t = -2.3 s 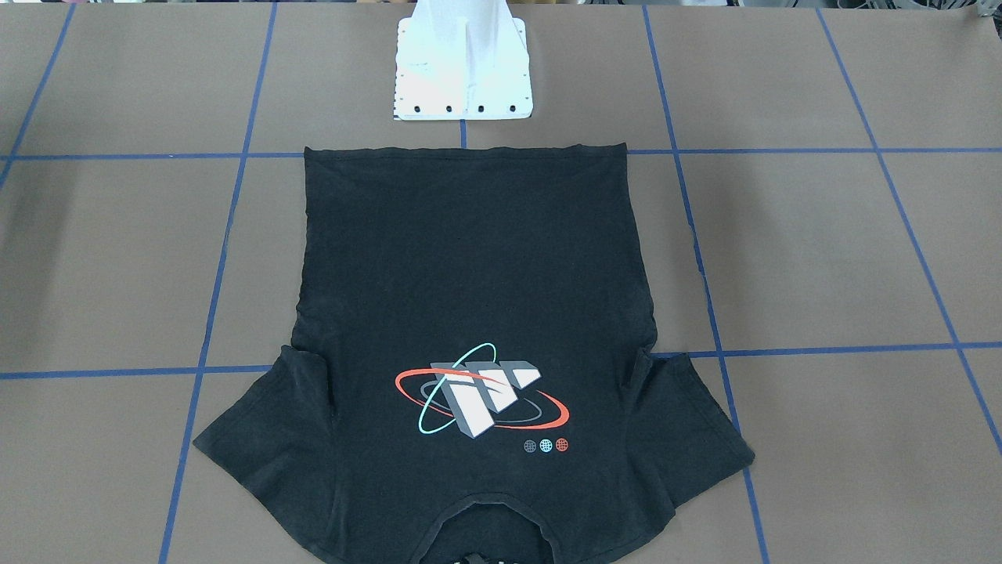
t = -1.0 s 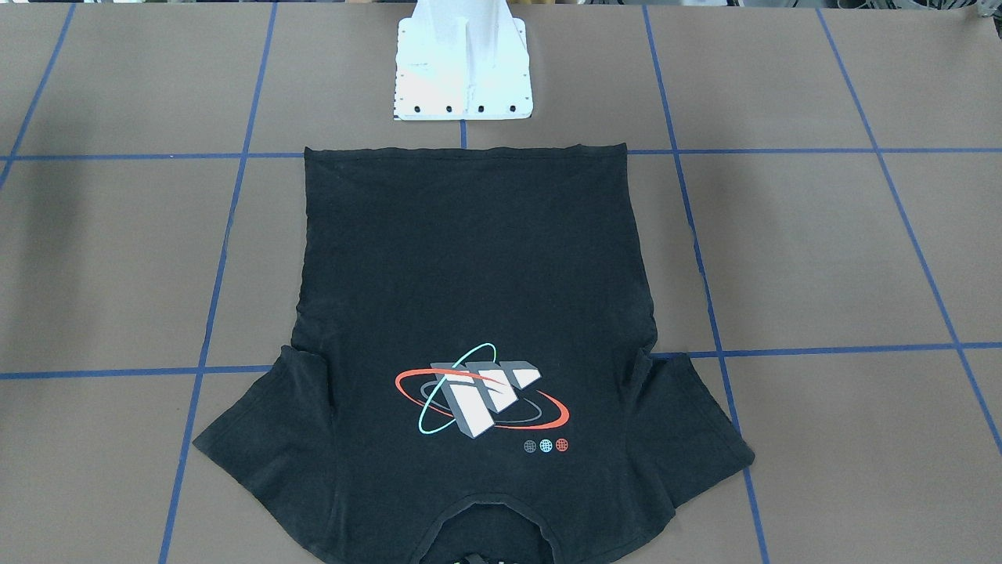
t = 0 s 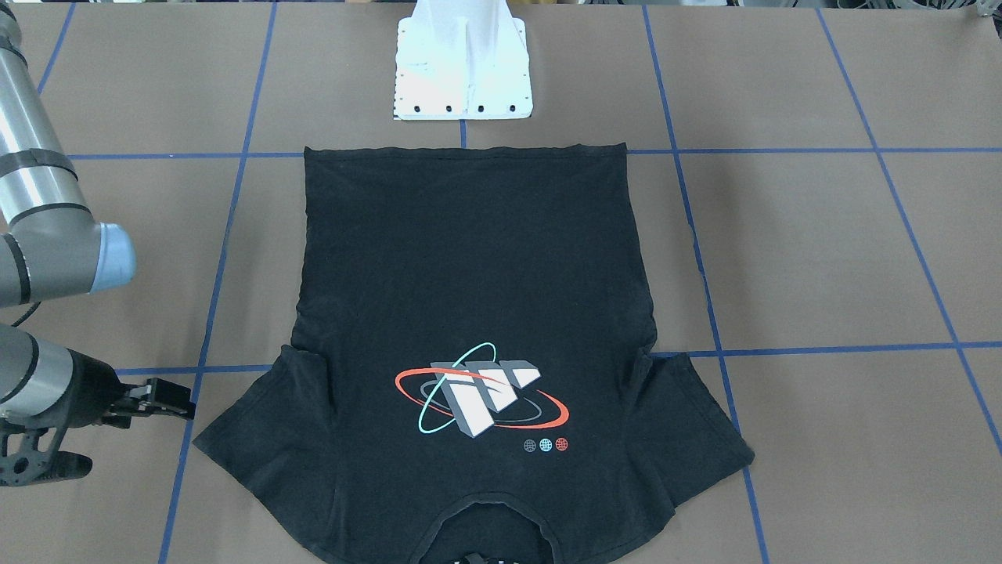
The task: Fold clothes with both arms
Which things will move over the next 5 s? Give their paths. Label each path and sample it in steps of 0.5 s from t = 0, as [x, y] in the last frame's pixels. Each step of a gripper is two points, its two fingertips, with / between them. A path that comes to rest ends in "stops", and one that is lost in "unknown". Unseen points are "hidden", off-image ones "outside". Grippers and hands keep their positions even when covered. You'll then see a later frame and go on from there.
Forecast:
robot's left gripper: outside outside outside outside outside outside outside outside [938, 321]/[877, 291] [868, 410]/[805, 383] [816, 448]/[761, 424]
robot's right gripper: [188, 411]/[128, 420] [221, 438]/[168, 444] [226, 440]/[178, 444] [217, 442]/[197, 443] [211, 443]/[210, 443] [280, 408]/[279, 408] [357, 412]/[356, 412] [375, 424]/[373, 424] [412, 421]/[364, 420] [411, 380]/[356, 379] [388, 346]/[335, 349]

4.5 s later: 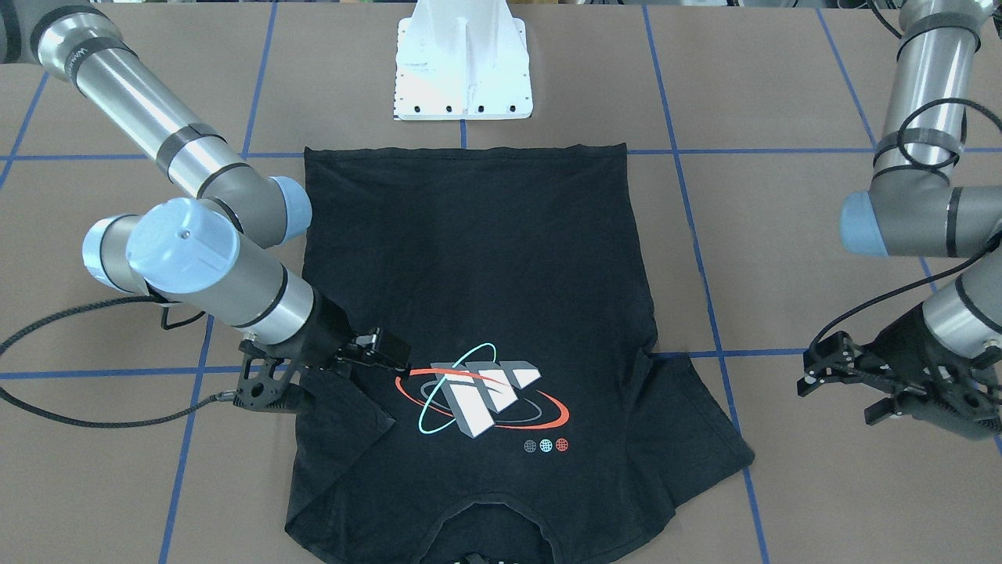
robot's left gripper: [864, 415]/[801, 389] [812, 449]/[757, 426] [790, 459]/[746, 440] [774, 468]/[734, 452] [768, 468]/[734, 455] [759, 465]/[733, 455] [742, 465]/[742, 465] [688, 444]/[687, 444] [609, 441]/[609, 441] [613, 448]/[600, 445] [633, 419]/[577, 405]
robot's right gripper: [407, 375]/[353, 375] [388, 345]/[335, 349] [380, 344]/[327, 348] [377, 344]/[324, 348] [376, 346]/[324, 349] [379, 345]/[326, 348] [382, 344]/[329, 348] [389, 341]/[336, 345] [391, 340]/[339, 344] [393, 340]/[340, 344] [377, 326]/[329, 323]

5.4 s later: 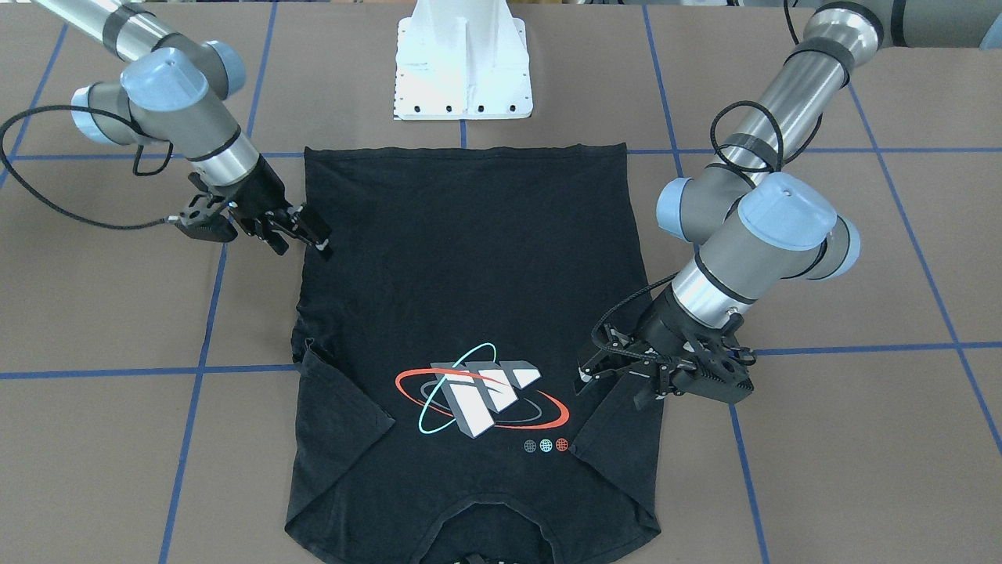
robot's left gripper: [634, 407]/[579, 393] [626, 398]/[571, 382] [623, 396]/[567, 379] [623, 395]/[567, 379] [618, 393]/[563, 377] [610, 343]/[560, 328] [623, 244]/[585, 234] [648, 183]/[610, 181] [628, 152]/[594, 153] [615, 142]/[588, 144] [618, 143]/[593, 145]
robot's right gripper: [329, 261]/[288, 256] [320, 193]/[286, 183] [330, 167]/[297, 157] [330, 159]/[301, 149] [321, 154]/[316, 152] [309, 136]/[308, 136] [310, 124]/[309, 123] stops

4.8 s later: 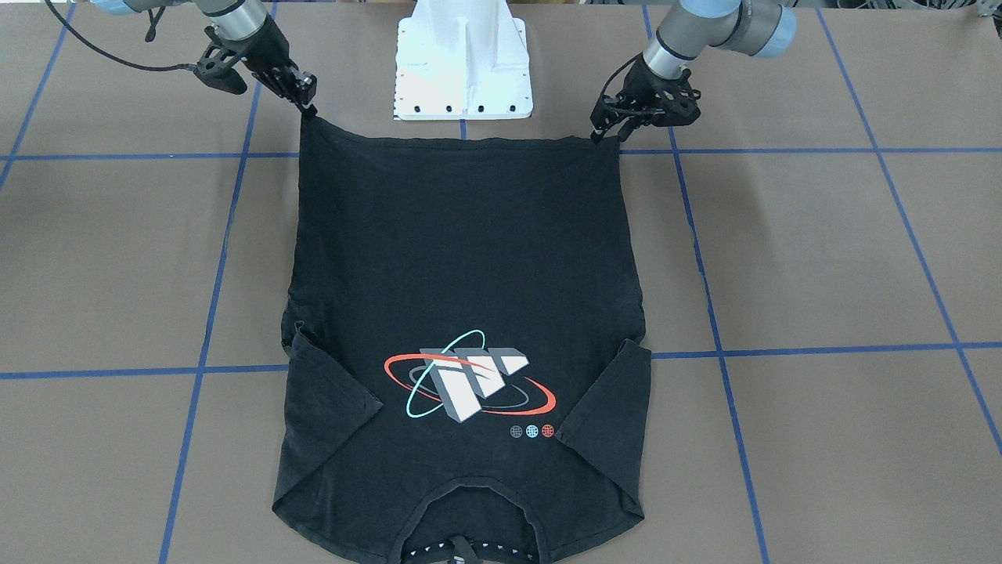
black printed T-shirt: [465, 348] [465, 348] [465, 338] [465, 328] [465, 334] [465, 348] [464, 367] [464, 388] [464, 397] [468, 400] [471, 403]
robot's left gripper: [617, 143]/[592, 144] [618, 143]/[593, 145] [603, 142]/[602, 142] [601, 107]/[600, 107] [594, 92]/[593, 92] [605, 179]/[604, 179] [651, 289]/[650, 289] [673, 337]/[672, 338] [670, 377]/[669, 378] [673, 408]/[673, 408] [678, 419]/[676, 420]
robot's right gripper: [313, 118]/[312, 118] [314, 118]/[313, 117] [316, 116]/[315, 116] [312, 104]/[311, 104] [295, 84]/[294, 84] [306, 158]/[305, 158] [257, 247]/[256, 246] [233, 299]/[232, 298] [248, 357]/[247, 356] [262, 394]/[261, 393] [278, 422]/[277, 421]

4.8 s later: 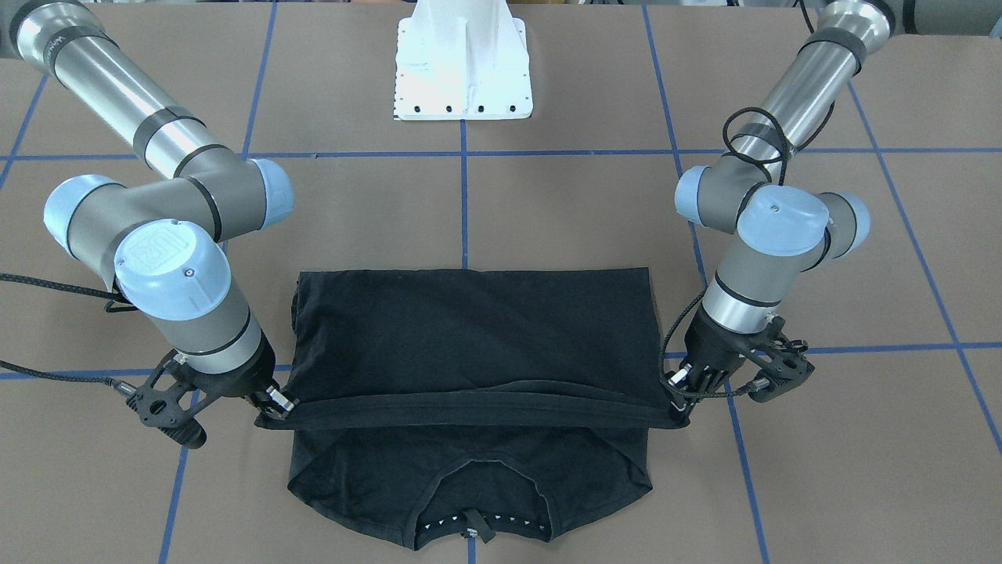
black printed T-shirt: [471, 403] [471, 403] [471, 404] [471, 404] [471, 404] [471, 404] [471, 404] [462, 391] [439, 357] [415, 324] [401, 290]
robot's left gripper: [677, 417]/[677, 417] [680, 419]/[674, 422] [683, 418]/[670, 423] [688, 414]/[662, 425] [687, 414]/[661, 425] [689, 416]/[663, 427] [693, 418]/[666, 429] [693, 418]/[666, 429] [693, 418]/[666, 429] [685, 409]/[658, 418] [655, 333]/[628, 335]
robot's right gripper: [272, 411]/[271, 410] [287, 437]/[285, 436] [289, 457]/[287, 456] [307, 462]/[271, 437] [305, 367]/[268, 337] [318, 314]/[284, 289] [317, 309]/[288, 287] [307, 298]/[305, 296] [304, 283]/[304, 282] [286, 194]/[286, 193] [317, 112]/[316, 112]

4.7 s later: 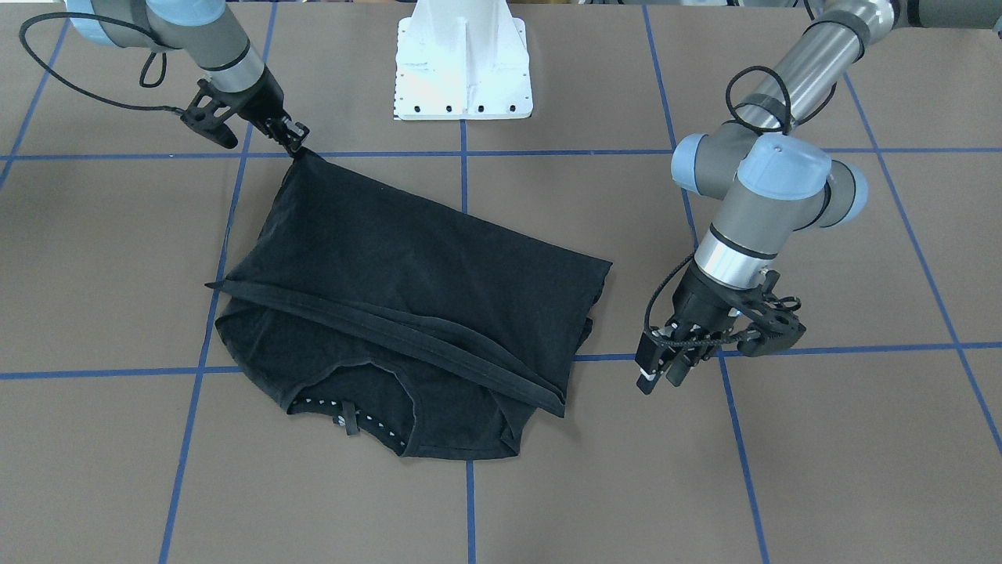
black printed T-shirt: [407, 312] [397, 278] [388, 248] [388, 248] [388, 248] [406, 270] [427, 295] [443, 323] [448, 347] stops
robot's left gripper: [672, 386]/[645, 393] [648, 317]/[621, 318] [610, 274]/[584, 276] [596, 250]/[569, 253] [589, 245]/[566, 248] [576, 248]/[575, 248] [595, 307]/[594, 307] [599, 446]/[598, 446] [573, 503]/[569, 504] [603, 517]/[564, 520] [669, 463]/[613, 462]
robot's right gripper: [299, 159]/[299, 159] [325, 92]/[324, 92] [327, 111]/[307, 100] [323, 150]/[287, 130] [327, 161]/[291, 140] [327, 161]/[291, 140] [326, 162]/[290, 141] [323, 168]/[289, 146] [340, 171]/[305, 152] [366, 187]/[330, 168] [391, 174]/[348, 167]

